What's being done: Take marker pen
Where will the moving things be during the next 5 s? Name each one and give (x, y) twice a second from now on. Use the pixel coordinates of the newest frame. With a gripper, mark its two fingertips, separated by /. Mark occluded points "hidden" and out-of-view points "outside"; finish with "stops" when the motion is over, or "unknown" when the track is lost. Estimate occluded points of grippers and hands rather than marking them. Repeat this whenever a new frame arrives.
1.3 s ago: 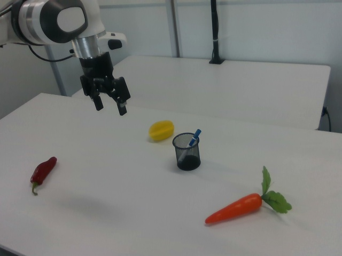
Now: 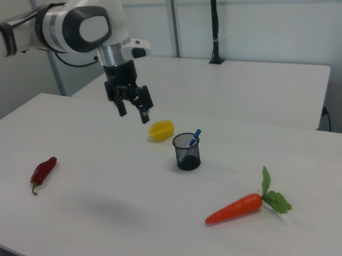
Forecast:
blue and white marker pen: (190, 146) (190, 146) (190, 146) (190, 146) (188, 146) (187, 147) (187, 144) (188, 137) (185, 123) (181, 107) (154, 122)
gripper: (145, 122)/(124, 115) (176, 120)/(157, 112) (196, 127)/(181, 117) (203, 138)/(190, 128) (202, 133)/(195, 127) (200, 133)/(194, 128) (196, 132)/(193, 130) (197, 127)/(194, 125) (197, 100)/(194, 98) (191, 89)/(188, 87) (155, 99)/(152, 98)

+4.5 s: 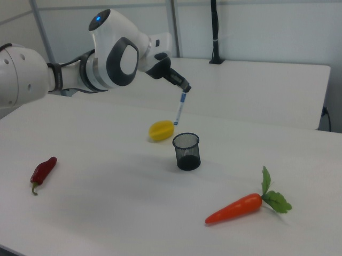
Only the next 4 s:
blue and white marker pen: (181, 106) (153, 123) (125, 140) (107, 155) (107, 164) (108, 171) stops
gripper: (190, 89)/(187, 87) (154, 100)/(151, 99) (127, 123)/(124, 122) (116, 143)/(113, 142) (117, 153)/(112, 152) (121, 149)/(105, 145) (118, 131)/(99, 131) (108, 116)/(85, 113) (120, 113)/(98, 109)

